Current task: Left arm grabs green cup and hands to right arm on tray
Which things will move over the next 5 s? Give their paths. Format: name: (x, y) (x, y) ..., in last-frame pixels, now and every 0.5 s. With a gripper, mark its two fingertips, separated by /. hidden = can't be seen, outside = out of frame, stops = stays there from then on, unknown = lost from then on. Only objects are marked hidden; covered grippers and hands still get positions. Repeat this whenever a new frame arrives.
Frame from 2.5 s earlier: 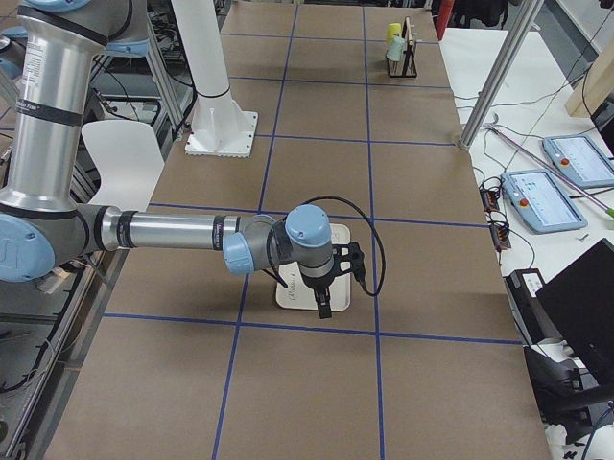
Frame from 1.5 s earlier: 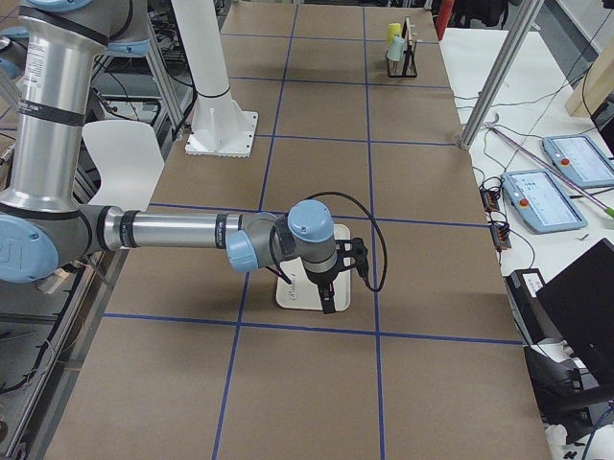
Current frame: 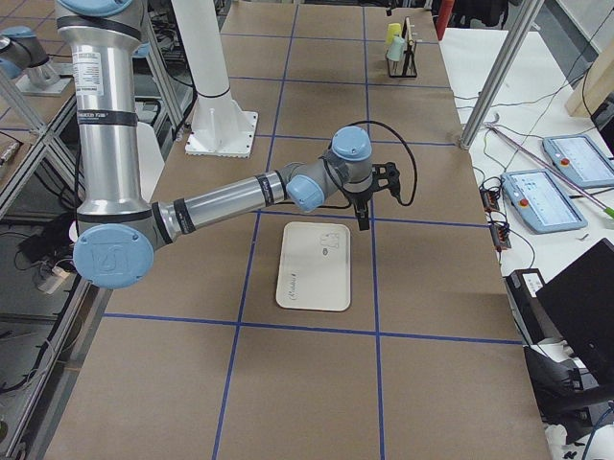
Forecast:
pale green cup: (395, 49) (395, 49) (395, 49) (395, 49) (395, 49) (396, 46) (398, 40) (400, 34) (394, 34) (387, 34) (378, 34)
robot's left gripper: (393, 13)/(389, 19) (397, 32)/(394, 40) (397, 40)/(394, 48) (399, 43)/(395, 51) (401, 43)/(396, 51) (401, 43)/(397, 51) (401, 43)/(398, 49) (405, 31)/(401, 37) (395, 16)/(392, 21) (390, 14)/(388, 18) (384, 31)/(383, 32)
robot's right gripper: (359, 201)/(364, 227) (359, 200)/(364, 226) (359, 200)/(363, 226) (358, 200)/(363, 226) (358, 200)/(363, 227) (358, 200)/(363, 227) (358, 200)/(363, 227) (358, 200)/(363, 227) (359, 196)/(364, 222) (363, 159)/(363, 186) (360, 124)/(360, 152)

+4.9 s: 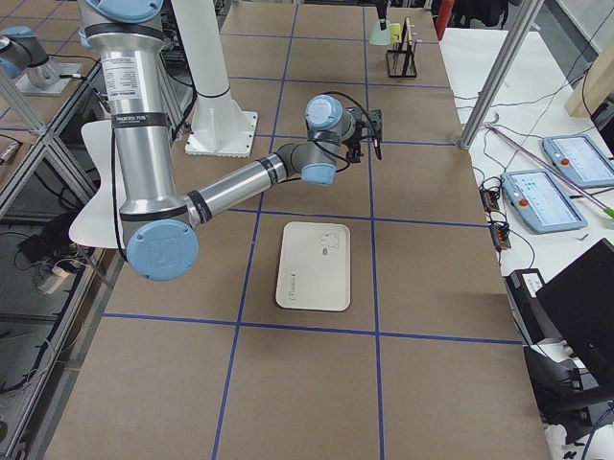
pale green cup: (380, 34) (365, 34) (350, 34) (337, 28) (329, 21) (324, 20) (318, 18) (316, 18) (316, 18) (316, 20) (317, 25)
robot's left gripper: (385, 29)/(384, 31) (370, 40)/(370, 38) (354, 40)/(353, 33) (345, 29)/(345, 18) (335, 24)/(334, 10) (327, 25)/(325, 10) (322, 25)/(320, 10) (321, 25)/(319, 10) (320, 26)/(318, 11) (319, 26)/(317, 10) (319, 28)/(317, 6)
robot's right gripper: (361, 127)/(361, 155) (349, 90)/(351, 118) (331, 52)/(336, 79) (316, 25)/(322, 51) (314, 17)/(320, 43) (313, 11)/(320, 37) (314, 9)/(320, 31) (314, 10)/(319, 28) (313, 10)/(317, 25) (315, 15)/(316, 19) (315, 15)/(315, 17)

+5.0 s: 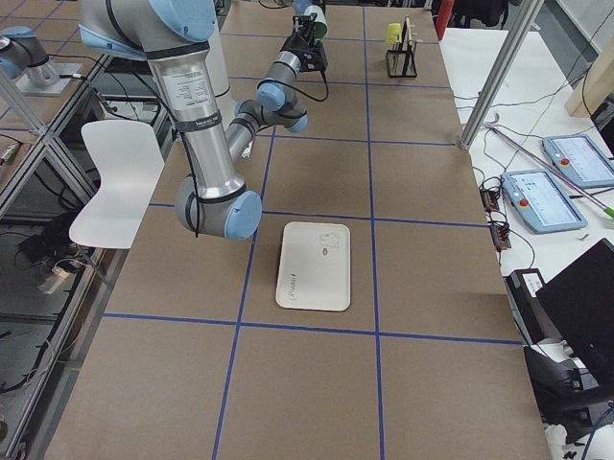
pale green cup: (316, 22) (331, 50) (347, 77) (362, 105) (372, 136) (368, 174) (357, 205) (344, 233) (340, 240) (336, 243) (324, 248)
robot's left gripper: (319, 27)/(316, 5) (320, 28)/(317, 6) (322, 32)/(319, 11) (332, 47)/(331, 32) (347, 57)/(345, 52) (360, 50)/(356, 54) (366, 30)/(359, 39) (354, 18)/(349, 27) (344, 1)/(339, 11) outside/(334, 5) outside/(333, 5)
robot's right gripper: (315, 15)/(316, 17) (317, 24)/(317, 25) (342, 63)/(343, 65) (367, 94)/(367, 95) (376, 126)/(376, 128) (371, 164)/(371, 166) (364, 196)/(364, 197) (345, 225)/(345, 226) (342, 232)/(342, 234) (339, 233)/(339, 234) (329, 239)/(328, 241)

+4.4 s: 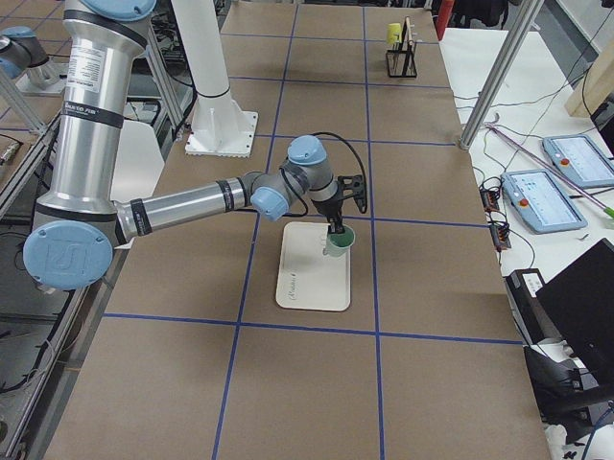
pale green cup: (339, 241) (327, 247) (321, 251) (318, 254) (316, 256) (316, 256) (316, 256) (316, 256) (316, 256) hidden hidden
robot's left gripper: outside/(334, 5) outside/(333, 5) outside/(333, 5) outside/(333, 5) outside/(332, 5) outside/(330, 3) outside outside outside stops
robot's right gripper: (341, 231)/(342, 232) (331, 239)/(331, 241) (322, 242)/(322, 243) (321, 237)/(319, 250) (328, 228)/(328, 251) (335, 234)/(339, 261) (327, 267)/(332, 298) (315, 282)/(319, 315) (307, 292)/(308, 326) (311, 287)/(312, 321) (313, 284)/(314, 318)

